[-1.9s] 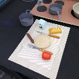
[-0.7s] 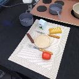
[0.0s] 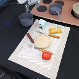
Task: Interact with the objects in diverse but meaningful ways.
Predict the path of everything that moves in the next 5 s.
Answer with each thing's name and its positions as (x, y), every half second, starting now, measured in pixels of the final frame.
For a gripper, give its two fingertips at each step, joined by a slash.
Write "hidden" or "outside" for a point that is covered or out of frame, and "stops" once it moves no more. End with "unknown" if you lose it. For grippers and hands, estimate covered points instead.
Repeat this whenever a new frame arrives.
gray two-handled pot: (26, 19) (26, 19) (26, 19) (26, 19) (26, 19) (26, 19) (26, 19) (26, 19) (26, 19) (26, 16) (27, 12)
gripper: (32, 8)/(35, 7) (34, 9)/(37, 8) (33, 11)/(36, 10) (31, 13)/(34, 13) (31, 15)/(34, 15) (31, 16)/(34, 16) (31, 17)/(34, 18) (31, 19)/(34, 20) (31, 19)/(34, 20) (30, 20)/(33, 21) (32, 16)/(35, 17)

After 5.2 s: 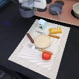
gray two-handled pot: (27, 10) (31, 7) (35, 3) (38, 3) (40, 3) (43, 4) (43, 4) (43, 1) (43, 0) (42, 1) (42, 3)
gripper: (32, 12)/(35, 12) (35, 5)/(38, 5) (40, 3)/(43, 3) (44, 1)/(47, 1) (46, 2)/(50, 2) (48, 3)/(51, 3) (48, 3)/(51, 3) (49, 1)/(52, 1) outside outside (47, 1)/outside

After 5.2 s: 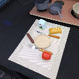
gray two-handled pot: (42, 4) (41, 3) (41, 3) (40, 4) stops
gripper: (46, 1)/outside outside (44, 0)/outside (44, 2)/(45, 0) (44, 2)/(45, 1) (44, 2)/(45, 1) outside outside outside outside (44, 4)/(46, 2)

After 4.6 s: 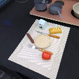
brown toy sausage: (30, 38) (30, 38) (30, 38) (30, 38) (30, 38) (30, 38) (31, 38) (32, 38) (32, 37) (33, 35) (35, 32)
gripper: outside (43, 6)/(45, 5) (39, 12)/(42, 11) (34, 19)/(38, 18) (31, 27)/(35, 26) (30, 32)/(33, 31) (29, 36)/(32, 35) (30, 36)/(33, 35) (30, 36)/(33, 35) (31, 32)/(34, 31) (32, 30)/(36, 29)

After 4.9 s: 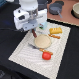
brown toy sausage: (34, 32) (41, 31) (43, 34) (45, 38) (46, 40) (45, 41) (44, 41) (43, 41) stops
gripper: (31, 30)/(35, 29) (38, 29)/(41, 28) (44, 30)/(47, 29) (46, 35)/(49, 34) (42, 38)/(46, 36) (41, 38)/(44, 36) (41, 38)/(44, 36) (43, 36)/(47, 35) (46, 35)/(50, 33) (46, 38)/(50, 36) (46, 38)/(49, 36)

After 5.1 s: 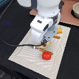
gripper: (46, 39)/(48, 36) (45, 41)/(48, 37) (43, 44)/(44, 41) (41, 49)/(41, 45) (46, 53)/(46, 49) (46, 56)/(46, 52) (46, 58)/(46, 54) (46, 58)/(46, 54) (46, 59)/(47, 55) (45, 59)/(46, 55) (40, 55)/(41, 49)

